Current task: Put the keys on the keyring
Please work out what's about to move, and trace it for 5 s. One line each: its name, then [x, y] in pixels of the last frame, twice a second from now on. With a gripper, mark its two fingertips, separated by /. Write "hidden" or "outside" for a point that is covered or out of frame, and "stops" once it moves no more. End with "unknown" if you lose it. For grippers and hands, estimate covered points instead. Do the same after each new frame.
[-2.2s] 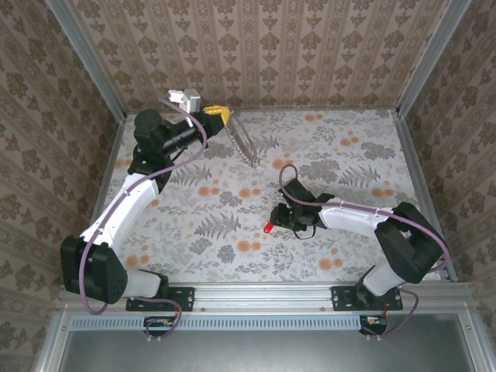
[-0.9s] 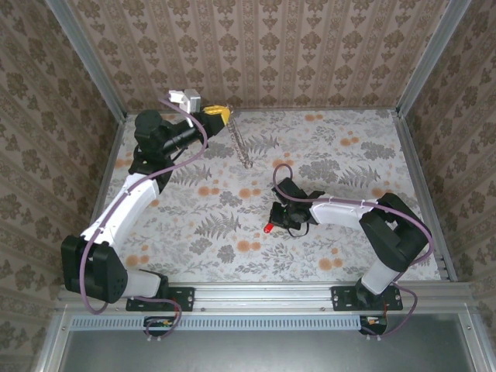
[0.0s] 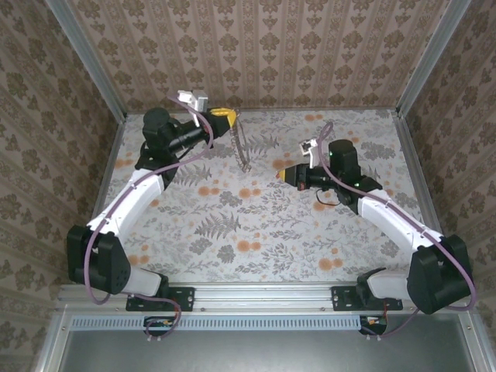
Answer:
large metal keyring loop: [241, 143] [245, 135] [258, 133] [269, 139] [272, 142] stops
key with red tag: [278, 175] [278, 162] [287, 148] [287, 134] [285, 128] [280, 126] [277, 128] [276, 130] [279, 129] stops
robot's left gripper: [234, 114]/[234, 114] [244, 113]/[244, 113] [257, 112]/[257, 112] [267, 115]/[267, 115] [270, 118]/[270, 118] stops
robot's right gripper: [279, 174]/[280, 174] [281, 159]/[281, 159] [290, 142]/[290, 141] [294, 125]/[294, 125] [288, 120]/[288, 120] [283, 120]/[283, 120] [280, 123]/[280, 122] [280, 122]/[280, 122] [283, 123]/[284, 123] [286, 126]/[286, 126] [283, 121]/[283, 121]

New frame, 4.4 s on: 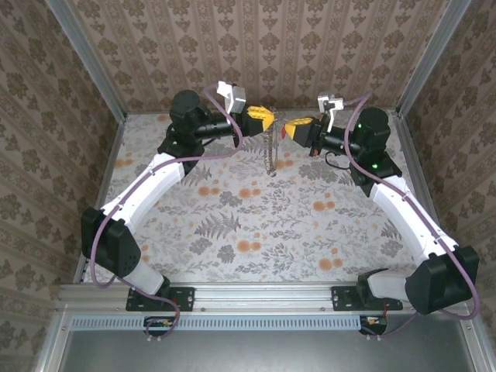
large metal keyring loop: [271, 145] [272, 143] [272, 143] [272, 143] [271, 143] [270, 144] [271, 144] [272, 142] [273, 141] [266, 132] [264, 126]
key with red tag: [283, 131] [280, 128] [278, 126] [277, 127] [278, 127] [279, 130] [279, 130] [279, 129] [279, 128] [271, 119] [269, 114]
robot's left gripper: [273, 117]/[273, 118] [273, 118]/[273, 118] [274, 118]/[274, 118] [273, 118]/[273, 118] [272, 119]/[272, 119] [273, 121]/[273, 121] [273, 120]/[273, 120] [271, 119]/[271, 119] [270, 116]/[270, 116] [262, 105]/[262, 105] [259, 101]/[259, 101]
robot's right gripper: [286, 126]/[287, 125] [283, 122]/[283, 122] [280, 120]/[281, 119] [282, 118]/[282, 118] [281, 121]/[281, 120] [282, 126]/[282, 126] [280, 126]/[280, 126] [284, 128]/[285, 124] [294, 116]/[296, 112] [290, 97]/[291, 95] [275, 100]/[277, 99]

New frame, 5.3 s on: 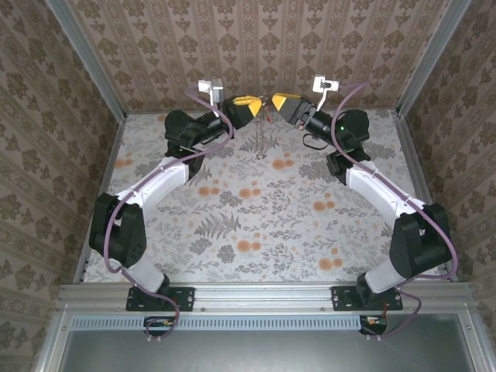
large metal keyring loop: [261, 127] [263, 127] [264, 128] [260, 129] [260, 128] [260, 143] [267, 150] [263, 150] stops
key with red tag: [267, 114] [268, 115] [269, 115] [268, 115] [266, 115] [270, 127] [274, 135] [274, 136] stops
robot's left gripper: [259, 102]/[259, 102] [260, 102]/[260, 102] [260, 102]/[260, 102] [261, 102]/[261, 102] [260, 101]/[260, 103] [239, 96]/[244, 103] [244, 101]/[247, 110] [255, 118]/[255, 123] [261, 123]/[261, 127] [264, 125]/[264, 128] [266, 127]/[266, 128]
robot's right gripper: [274, 97]/[276, 96] [265, 98]/[266, 97] [264, 101]/[265, 100] [264, 102]/[265, 101] [264, 103]/[264, 103] [267, 116]/[267, 115] [269, 124]/[269, 123] [267, 126]/[267, 126] stops

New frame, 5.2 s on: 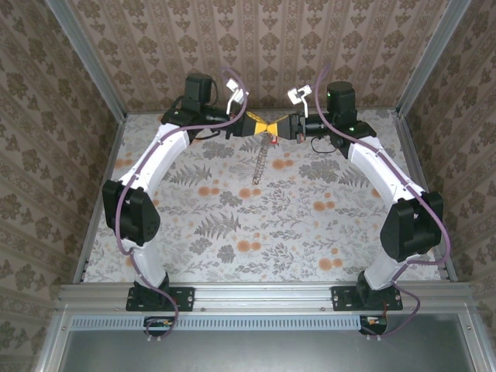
large metal keyring loop: [262, 154] [268, 151] [265, 144] [264, 141] [261, 141] [270, 143] [271, 145] [265, 144] [265, 144] [268, 145] [263, 144]
key with red tag: [274, 139] [272, 138] [271, 131] [272, 128] [277, 127] [277, 126] [277, 124] [273, 129] [271, 135] [273, 135] [270, 131]
robot's left gripper: [266, 128]/[266, 128] [268, 127]/[268, 127] [267, 119]/[267, 119] [267, 117]/[267, 117] [273, 120]/[273, 120] [272, 118]/[272, 118] [271, 116]/[271, 116] [270, 117]/[270, 117] [271, 117]/[271, 117] [267, 119]/[267, 119] [265, 119]/[265, 119]
robot's right gripper: [267, 129]/[267, 129] [283, 127]/[286, 123] [274, 140]/[283, 136] [270, 138]/[282, 134] [267, 131]/[279, 126] [269, 130]/[277, 127] [270, 133]/[271, 133] [267, 140]/[267, 140] [260, 154]/[266, 149] [282, 138]/[292, 136] [280, 115]/[287, 117]

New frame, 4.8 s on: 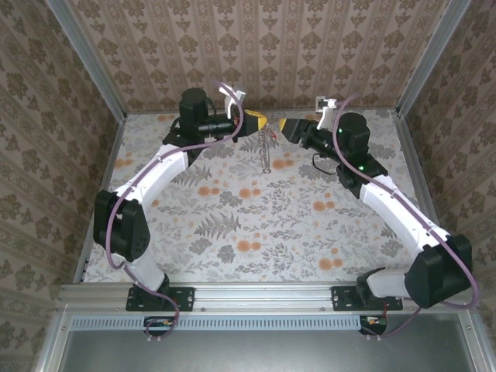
large metal keyring loop: [265, 146] [259, 139] [256, 135] [258, 135] [260, 136] [259, 136] [258, 136] stops
key with red tag: [272, 134] [266, 127] [263, 124] [264, 123] [265, 123] [265, 123] [264, 123] [265, 124] [265, 124] [262, 125] [259, 126]
robot's left gripper: [266, 120]/[266, 120] [258, 113]/[258, 113] [258, 108]/[258, 108] stops
robot's right gripper: [282, 121]/[290, 122] [276, 108]/[279, 110] [270, 108]/[271, 109] [267, 109]/[268, 109] [263, 111]/[264, 111] [262, 109]/[263, 110] [268, 110]/[268, 111] [266, 111]/[267, 111] [263, 110]/[263, 110] stops

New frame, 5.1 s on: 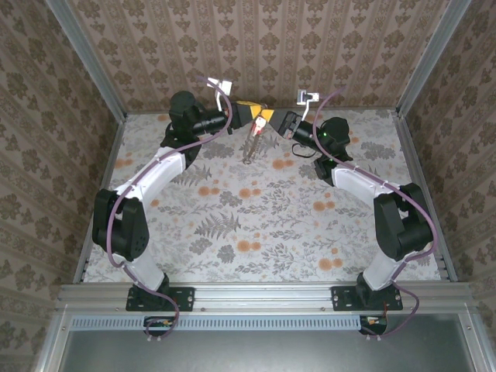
large metal keyring loop: [254, 136] [256, 137] [259, 139] [260, 149] [259, 157] [259, 159] [258, 161] [259, 161] [257, 161] [256, 159] [257, 154]
key with red tag: [259, 126] [259, 126] [263, 130] [268, 140] [269, 147] [269, 149] [268, 152] [268, 152] [268, 152] [268, 152] [267, 145]
robot's left gripper: [260, 108]/[260, 108] [260, 108]/[260, 108] [251, 102]/[255, 106] [245, 101]/[247, 107] [250, 119]/[251, 122] [259, 129]/[259, 132] [259, 130]/[260, 133] [259, 133]/[259, 135] [261, 137]/[261, 138] stops
robot's right gripper: [263, 112]/[263, 112] [263, 112]/[263, 112] [263, 116]/[264, 116] [264, 126]/[265, 126] [264, 137]/[264, 137] [263, 140]/[263, 140] [263, 140]/[263, 140] [263, 140]/[263, 140] [263, 140]/[263, 140] [263, 140]/[264, 140] [283, 140]/[290, 137]

